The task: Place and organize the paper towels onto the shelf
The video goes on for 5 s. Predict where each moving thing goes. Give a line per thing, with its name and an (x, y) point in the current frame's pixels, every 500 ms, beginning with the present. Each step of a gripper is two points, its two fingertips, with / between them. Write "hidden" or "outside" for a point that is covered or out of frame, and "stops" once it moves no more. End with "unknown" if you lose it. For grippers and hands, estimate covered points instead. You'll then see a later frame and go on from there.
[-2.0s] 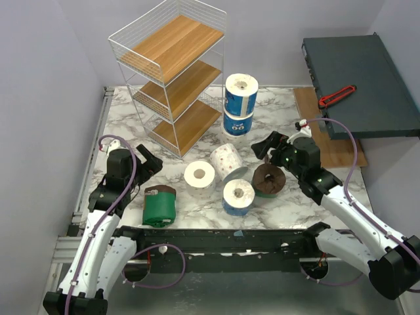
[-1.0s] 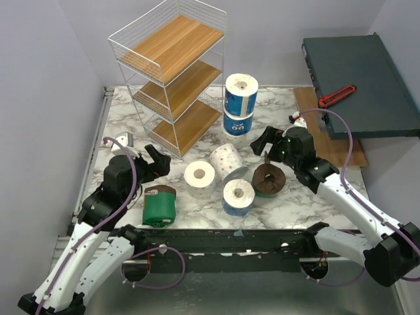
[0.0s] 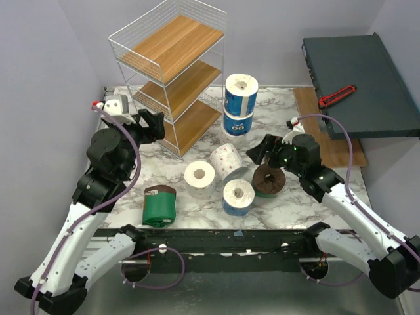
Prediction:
white wire shelf with three wooden tiers: (173, 76) (173, 76) (172, 76) (167, 75) stops
robot's left gripper: (140, 114)/(162, 112) (157, 104)/(176, 105) (156, 99)/(166, 99) (143, 96)/(148, 96) (132, 96)/(139, 95) (118, 115)/(140, 107) (120, 152)/(143, 141) (124, 169)/(143, 154) (126, 171)/(145, 156) (128, 168)/(149, 155) (139, 168)/(159, 157)
robot's right gripper: (248, 152)/(266, 153) (248, 152)/(266, 153) (249, 151)/(267, 152) (250, 150)/(268, 152) (250, 151)/(268, 152) (248, 144)/(266, 145) (249, 102)/(271, 105) (249, 77)/(274, 86) (261, 64)/(280, 79) (263, 63)/(280, 77) (257, 70)/(272, 81)

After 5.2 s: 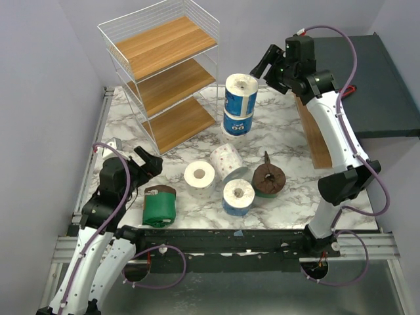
blue-wrapped paper roll: (241, 94) (240, 95) (239, 96) (239, 97) (232, 97) (219, 96) (207, 91) (202, 86) (197, 81) (193, 79) (191, 80)
robot's left gripper: (141, 169)/(161, 158) (146, 172)/(165, 161) (148, 172)/(166, 162) stops
robot's right gripper: (251, 73)/(268, 83) (245, 84)/(262, 92) (239, 89)/(256, 96) (242, 90)/(253, 94) (239, 92)/(250, 96) (224, 87)/(235, 91) (212, 86)/(222, 90) (208, 79)/(218, 83) (204, 76)/(214, 81) (201, 72)/(211, 77) (198, 73)/(207, 78)

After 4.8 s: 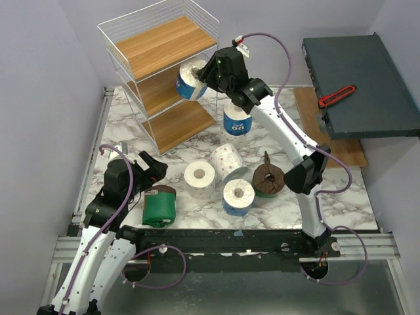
blue-wrapped paper roll: (192, 79) (189, 81) (187, 79) (187, 79) (187, 79) (187, 79) (186, 78) (182, 72) (182, 66) stops
robot's right gripper: (199, 74)/(208, 79) (193, 69)/(206, 77) (190, 66)/(206, 76) (196, 77)/(214, 83) (193, 100)/(213, 95) (189, 96)/(207, 90) (186, 90)/(201, 85) (183, 84)/(197, 81) (182, 82)/(198, 79) (184, 85)/(203, 82) (178, 79)/(197, 76)

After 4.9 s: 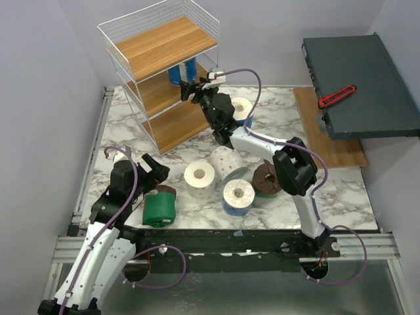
robot's left gripper: (151, 179)/(168, 168) (151, 179)/(168, 168) (151, 179)/(168, 168) (152, 180)/(169, 169) (150, 179)/(167, 169) (149, 181)/(166, 170) (156, 183)/(171, 172) (159, 182)/(174, 171) stops
robot's right gripper: (179, 82)/(198, 78) (173, 75)/(192, 71) (177, 72)/(197, 70) (177, 76)/(198, 73) (177, 86)/(198, 79) (216, 106)/(239, 105) (234, 99)/(259, 108) (249, 103)/(268, 112) (243, 108)/(262, 116) (240, 107)/(258, 114) (242, 110)/(254, 114)

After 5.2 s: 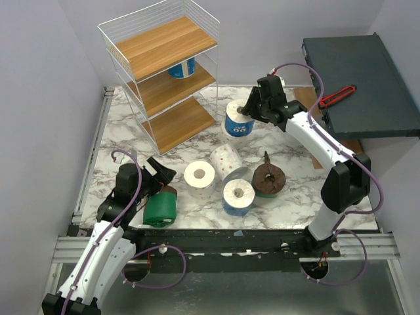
blue-wrapped paper roll: (240, 118) (232, 128) (225, 138) (223, 144) (226, 145) (227, 145) (227, 146) (226, 147) (227, 149) (219, 145) (200, 129)
robot's left gripper: (160, 182)/(175, 172) (163, 180)/(178, 170) (180, 158)/(186, 163) (183, 153)/(182, 170) (198, 157)/(195, 173) (205, 151)/(204, 166) (211, 150)/(209, 164) (217, 151)/(216, 163) (219, 154)/(219, 159) (213, 152)/(215, 157) (187, 126)/(194, 129)
robot's right gripper: (243, 112)/(254, 116) (246, 116)/(255, 120) (237, 133)/(241, 135) (235, 138)/(232, 140) (239, 138)/(234, 139) (238, 138)/(234, 139) (238, 139)/(233, 140) (236, 140)/(232, 141) (237, 142)/(233, 142) (236, 138)/(236, 138) (243, 133)/(257, 138)

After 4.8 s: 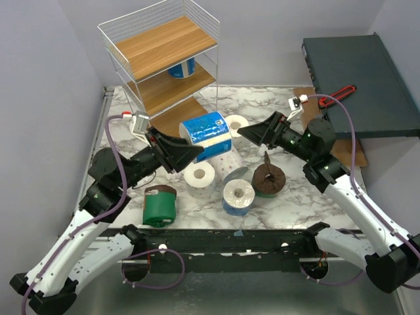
blue-wrapped paper roll: (205, 136) (192, 118) (185, 108) (179, 100) (173, 95) (168, 93) (167, 93) (166, 94) (162, 92) (160, 91) (159, 90)
robot's left gripper: (198, 142)/(202, 146) (186, 118)/(195, 119) (182, 100)/(192, 103) (181, 98)/(190, 101) (177, 93)/(186, 97) (170, 88)/(179, 92) (170, 87)/(180, 92) (166, 83)/(177, 87) (165, 79)/(176, 83) (165, 80)/(178, 86) (166, 83)/(179, 89)
robot's right gripper: (239, 130)/(249, 132) (250, 137)/(267, 143) (251, 140)/(269, 145) (246, 140)/(263, 145) (246, 141)/(262, 146) (246, 142)/(262, 147) (247, 142)/(262, 147) (248, 142)/(263, 147) (248, 144)/(264, 149) stops

